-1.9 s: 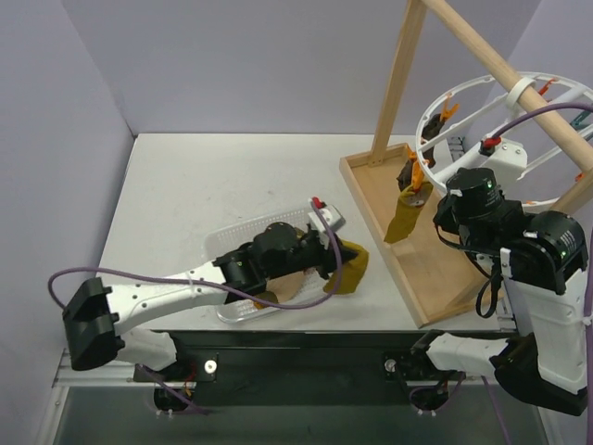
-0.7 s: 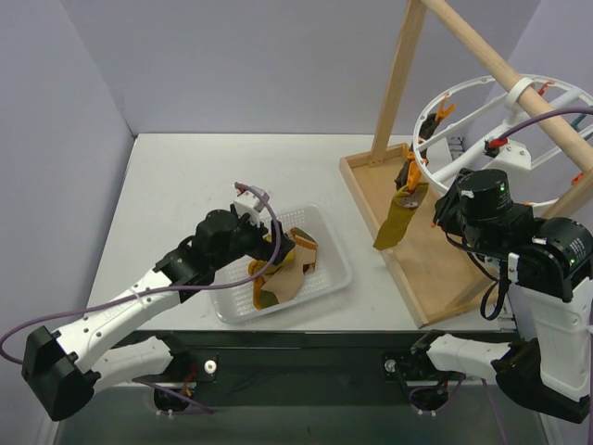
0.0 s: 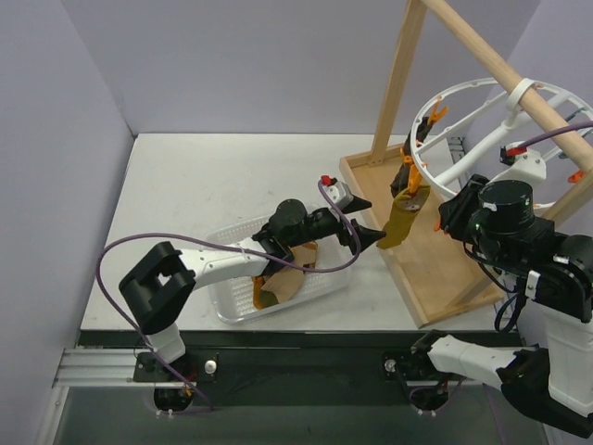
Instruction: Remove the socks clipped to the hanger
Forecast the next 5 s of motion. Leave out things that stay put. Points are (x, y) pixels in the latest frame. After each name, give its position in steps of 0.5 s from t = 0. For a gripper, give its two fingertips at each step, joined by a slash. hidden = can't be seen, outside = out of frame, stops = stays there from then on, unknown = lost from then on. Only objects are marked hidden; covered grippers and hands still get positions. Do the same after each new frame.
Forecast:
mustard yellow sock: (403, 217) (408, 224) (413, 235) (417, 245) (420, 258) (418, 256) (416, 253) (417, 253) (418, 253) (417, 254) (375, 250)
dark brown sock: (401, 181) (401, 183) (404, 187) (401, 190) (412, 208) (411, 206) (412, 201) (415, 206) (419, 208) stops
dark brown sock: (417, 139) (415, 140) (413, 145) (409, 149) (402, 164) (404, 161) (410, 157) (407, 162) (409, 163) stops
robot's left gripper: (372, 205)/(386, 233) (406, 223)/(409, 230) (420, 252)/(420, 253) (421, 265)/(421, 265) (420, 278)/(420, 278) (416, 273)/(416, 273) (410, 269)/(410, 269) (410, 270)/(410, 271) (410, 273)/(410, 273) (405, 273)/(405, 274) (399, 277)/(399, 277)
robot's right gripper: (443, 208)/(448, 209) (445, 209)/(449, 211) (428, 228)/(459, 235) (432, 248)/(458, 251) (420, 221)/(441, 225) (415, 203)/(441, 208) (416, 202)/(440, 207) (423, 206)/(444, 211) (437, 206)/(446, 209) (440, 208)/(450, 211) (440, 202)/(449, 205)

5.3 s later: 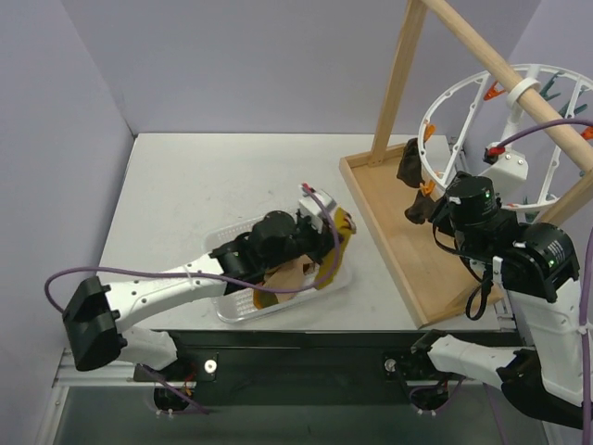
mustard yellow sock: (335, 247) (299, 246) (276, 248) (281, 259) stops
dark brown sock: (420, 209) (419, 209) (419, 214) (418, 215) (416, 214) (417, 215) (420, 219) (417, 228) (417, 241) (416, 253) (418, 256)
dark brown sock: (410, 163) (407, 162) (398, 168) (395, 170) (399, 168) (393, 171) (396, 173) (399, 177) (395, 182) (391, 188) (396, 183)
round white clip hanger: (513, 137) (509, 137) (505, 136) (505, 137) (505, 138) (504, 140) (504, 141) (503, 143) (501, 145) stops
robot's left gripper: (343, 239)/(343, 239) (276, 217)/(302, 227) (273, 218)/(301, 226) (264, 223)/(292, 235) (318, 218)/(338, 236) (392, 215)/(408, 246) (422, 205)/(435, 229) (425, 232)/(426, 234) (423, 250)/(423, 253) (426, 264)/(426, 267) (425, 266)/(425, 268)
robot's right gripper: (441, 203)/(450, 207) (440, 205)/(448, 208) (441, 206)/(450, 210) (441, 207)/(450, 211) (438, 208)/(447, 211) (439, 209)/(447, 213) (443, 212)/(451, 215) (446, 215)/(454, 218) (437, 241)/(467, 247) (428, 232)/(452, 236) (420, 206)/(437, 210)

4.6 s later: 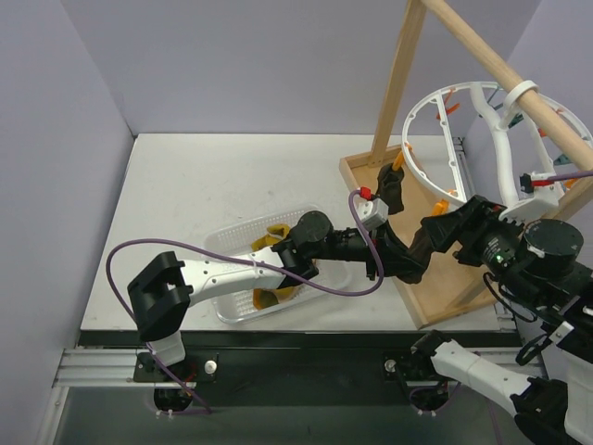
dark brown sock: (416, 257) (418, 257) (411, 262) (374, 252) (319, 246) (322, 264) stops
dark brown sock: (390, 189) (396, 182) (392, 182) (389, 187) (391, 189) (393, 188) (394, 190) (395, 188) (395, 202) (396, 218) (400, 238)
robot's left gripper: (426, 266)/(426, 268) (425, 266)/(425, 268) (425, 274)/(425, 277) (374, 249)/(375, 251) (302, 239)/(323, 253) (311, 225)/(334, 243) (357, 195)/(375, 217) (391, 192)/(398, 204) (399, 208)/(399, 208) (398, 228)/(398, 228) (402, 252)/(402, 252)
robot's right gripper: (425, 219)/(447, 224) (423, 204)/(437, 208) (436, 202)/(439, 203) (436, 206)/(441, 208) (437, 206)/(442, 208) (438, 208)/(443, 209) (441, 210)/(447, 211) (441, 211)/(446, 213) (438, 219)/(454, 224) (409, 239)/(440, 241) (406, 227)/(435, 232)

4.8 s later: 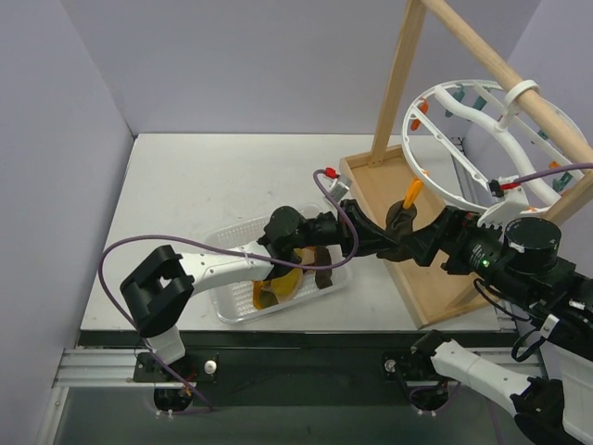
dark brown sock: (399, 232) (403, 252) (410, 262) (411, 254) (413, 249) (417, 247) (420, 241) (418, 241) (413, 245) (403, 255) (343, 243)
round white clip hanger: (497, 147) (494, 143) (496, 146) (496, 144) (497, 142) (499, 141) (502, 137) stops
robot's left gripper: (399, 244)/(399, 244) (404, 262)/(404, 262) (411, 274)/(411, 274) (411, 267)/(411, 267) (412, 269)/(412, 269) (411, 267)/(411, 267) (407, 264)/(407, 264) (406, 264)/(406, 264) (406, 263)/(406, 263) (401, 270)/(401, 270) (331, 245)/(331, 245)
robot's right gripper: (404, 236)/(434, 239) (402, 210)/(426, 218) (411, 212)/(434, 221) (420, 215)/(449, 226) (427, 221)/(454, 231) (430, 218)/(454, 228) (421, 199)/(447, 211) (417, 203)/(441, 213) (422, 203)/(436, 208) (439, 208)/(443, 210) (441, 215)/(446, 217)

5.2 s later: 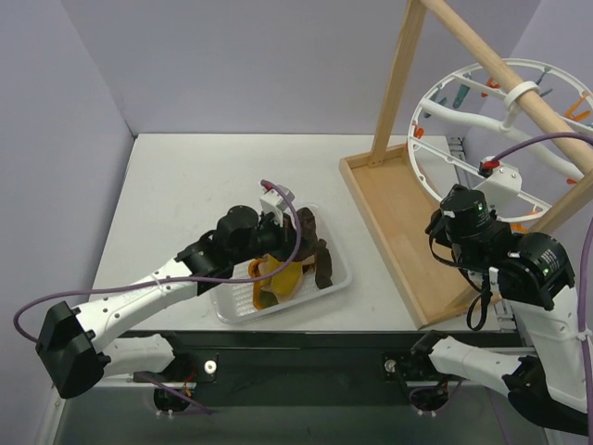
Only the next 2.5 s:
dark brown sock: (304, 234) (298, 262) (310, 277) stops
robot's left gripper: (310, 242)/(310, 242) (296, 251)/(310, 255) (290, 249)/(310, 255) (284, 244)/(301, 256) (274, 282)/(277, 296) (267, 281)/(254, 300)
robot's right gripper: (435, 215)/(443, 218) (407, 227)/(435, 235) (388, 241)/(424, 245) (327, 260)/(362, 253) (317, 282)/(343, 279) (340, 282)/(359, 284)

